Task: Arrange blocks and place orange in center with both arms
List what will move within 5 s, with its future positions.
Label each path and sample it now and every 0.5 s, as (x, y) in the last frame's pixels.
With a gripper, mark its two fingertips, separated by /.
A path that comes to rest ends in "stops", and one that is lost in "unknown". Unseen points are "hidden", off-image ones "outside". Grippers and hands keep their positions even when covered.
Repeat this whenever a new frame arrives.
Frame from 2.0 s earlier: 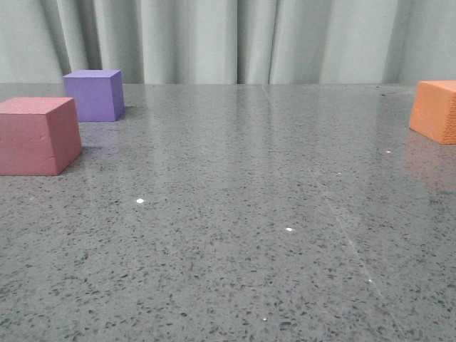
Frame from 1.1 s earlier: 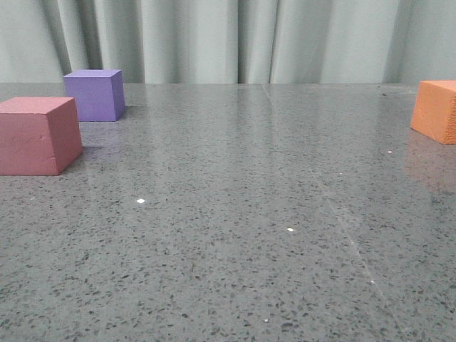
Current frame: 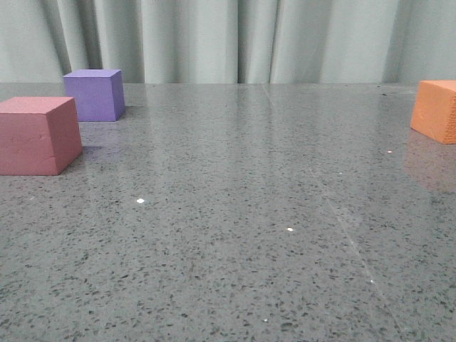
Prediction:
orange block: (440, 112) (440, 112) (440, 112) (440, 112) (440, 112) (409, 83) (370, 46) (286, 54) (221, 98) (209, 109) (208, 109)
robot's right gripper: outside outside outside (452, 63)/outside (438, 97)/outside (438, 112)/outside (394, 47)/(433, 53) (253, 50)/(292, 58) (193, 99)/(232, 103) (194, 106)/(232, 110) (182, 83)/(234, 91)

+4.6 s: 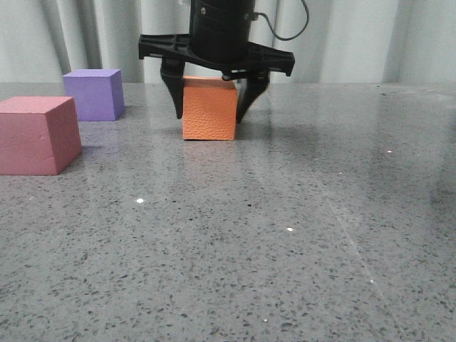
robot's right gripper: (192, 107)/(236, 112) (183, 54)/(236, 64) outside outside outside outside outside outside outside outside outside

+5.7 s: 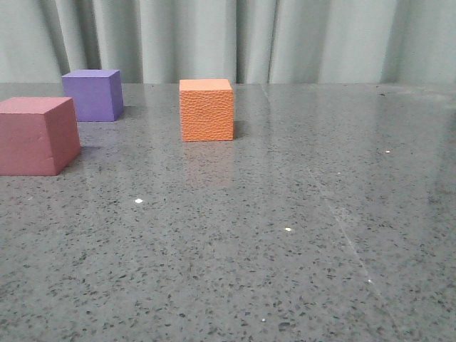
orange block: (207, 110) (207, 110) (207, 110) (207, 110) (207, 110) (207, 110) (207, 110) (201, 98) (184, 68) (167, 39) (105, 13)
robot's left gripper: outside outside outside outside outside outside (176, 18)/(232, 12) (184, 60)/(237, 57) (184, 94)/(232, 93) (188, 80)/(219, 79) outside

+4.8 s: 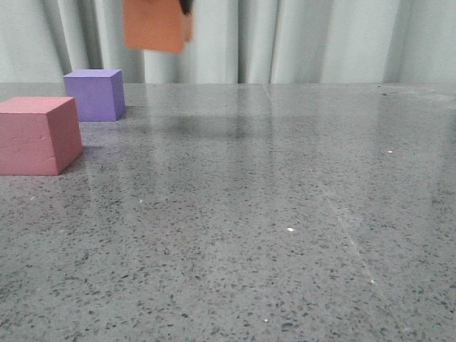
orange block: (157, 21) (67, 22) (52, 53) (61, 82) (71, 106) (75, 107) stops
robot's left gripper: outside outside (43, 28)/(78, 28) (53, 59)/(87, 59) (63, 92)/(95, 92) (63, 91)/(97, 91) (64, 87)/(108, 87) outside outside outside outside

